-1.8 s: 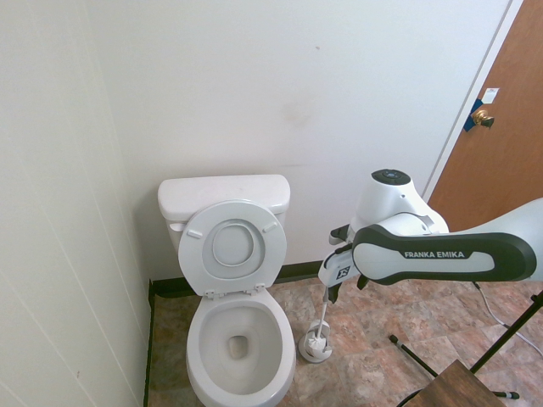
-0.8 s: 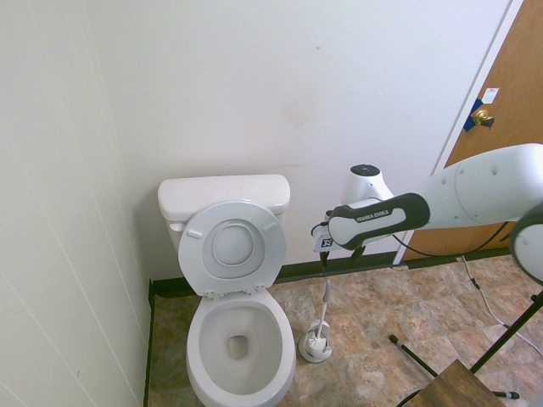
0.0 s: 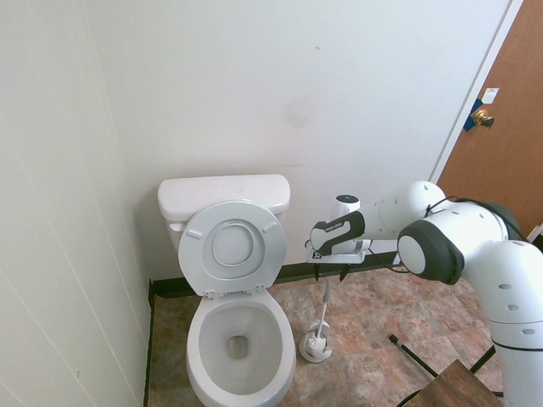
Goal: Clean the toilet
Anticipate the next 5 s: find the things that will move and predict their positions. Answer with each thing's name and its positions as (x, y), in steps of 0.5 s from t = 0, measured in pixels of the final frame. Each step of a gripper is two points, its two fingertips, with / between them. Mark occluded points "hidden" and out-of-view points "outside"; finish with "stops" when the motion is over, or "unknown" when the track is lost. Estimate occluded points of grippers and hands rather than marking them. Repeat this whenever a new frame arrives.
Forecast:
white toilet brush: (321, 325) (321, 325) (321, 325) (321, 325) (321, 325) (321, 324) (322, 324) (324, 326) (334, 319) (347, 309) (320, 304)
robot gripper: (317, 282)/(340, 282) (316, 288)/(339, 289) (316, 293)/(337, 294) (317, 293)/(335, 294) (319, 292)/(333, 293) (323, 290)/(331, 291) (327, 292)/(333, 292) (331, 296)/(337, 296) (343, 290)/(350, 288) (358, 280)/(366, 278) (329, 276)/(337, 273)

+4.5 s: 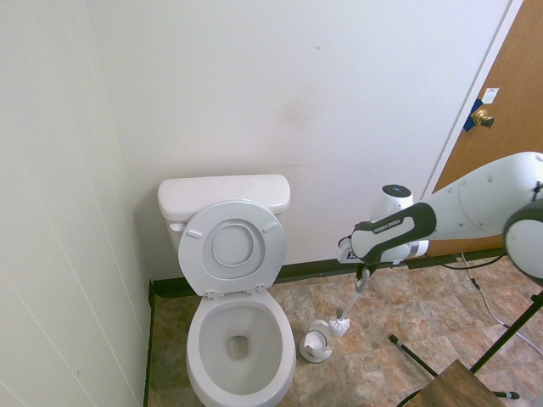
white toilet brush: (348, 309) (318, 304) (288, 299) (255, 298) (235, 307) (228, 315) (223, 327) (227, 334) (242, 350) (260, 330) (257, 320)
robot gripper: (359, 280)/(367, 277) (327, 275)/(334, 273) (295, 271)/(302, 268) (259, 271)/(266, 268) (235, 283)/(242, 280) (227, 290)/(234, 287) (220, 300)/(227, 298) (226, 322)/(233, 320) (246, 332)/(253, 330) (271, 307)/(278, 305) (265, 292)/(272, 291)

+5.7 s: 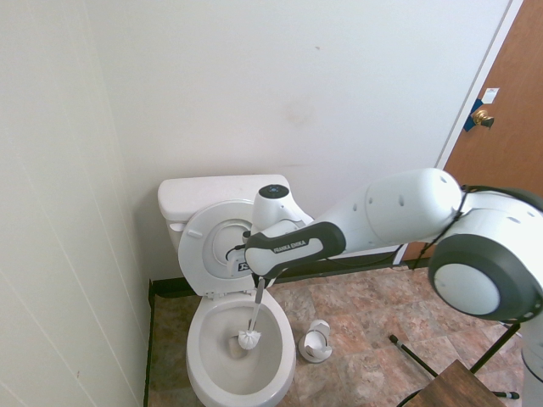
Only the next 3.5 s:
white toilet brush: (253, 321) (287, 300) (319, 283) (330, 287) (331, 300) (331, 312) (328, 317) (325, 320)
robot gripper: (257, 288)/(264, 287) (298, 267)/(306, 264) (332, 250)/(340, 250) (342, 254)/(349, 254) (341, 267)/(348, 268) (340, 279)/(346, 280) (336, 284)/(343, 286) (333, 286)/(339, 287)

